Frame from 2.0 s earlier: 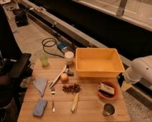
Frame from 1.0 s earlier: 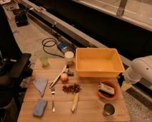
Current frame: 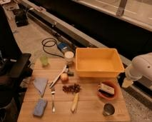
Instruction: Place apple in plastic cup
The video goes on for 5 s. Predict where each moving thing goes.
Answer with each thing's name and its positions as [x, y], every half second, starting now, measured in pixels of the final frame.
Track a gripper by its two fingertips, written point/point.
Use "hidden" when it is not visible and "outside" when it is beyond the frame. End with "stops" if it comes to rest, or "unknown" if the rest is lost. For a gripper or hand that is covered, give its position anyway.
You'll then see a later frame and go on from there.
robot's right gripper: [124, 87]/[125, 72] [119, 77]/[118, 61] [114, 77]/[111, 61] [111, 76]/[107, 61] [96, 77]/[90, 63] [85, 78]/[78, 65] [84, 78]/[77, 65] [74, 77]/[67, 65] [71, 78]/[63, 66] [69, 78]/[61, 67] [66, 79]/[58, 69]

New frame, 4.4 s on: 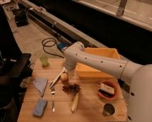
red-yellow apple: [64, 77] [64, 77] [64, 77] [64, 76] [64, 71] [61, 63] [57, 58] [53, 55] [49, 53] [45, 52] [44, 52]
robot's right gripper: [70, 78]/[62, 67] [66, 79]/[59, 69] [67, 81]/[60, 72] [65, 80]/[62, 76] [66, 77]/[64, 74] [63, 66]/[60, 62] [59, 60]/[57, 57] [59, 59]/[56, 55] [51, 55]/[48, 52] [47, 54]/[45, 51] [47, 55]/[44, 52]

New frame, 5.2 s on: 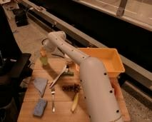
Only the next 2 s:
red-yellow apple: [44, 52] [44, 54] [43, 56] [42, 56] [43, 58]
robot's right gripper: [46, 55]/[44, 52] [46, 56]/[43, 53] [46, 60]/[40, 52] stops

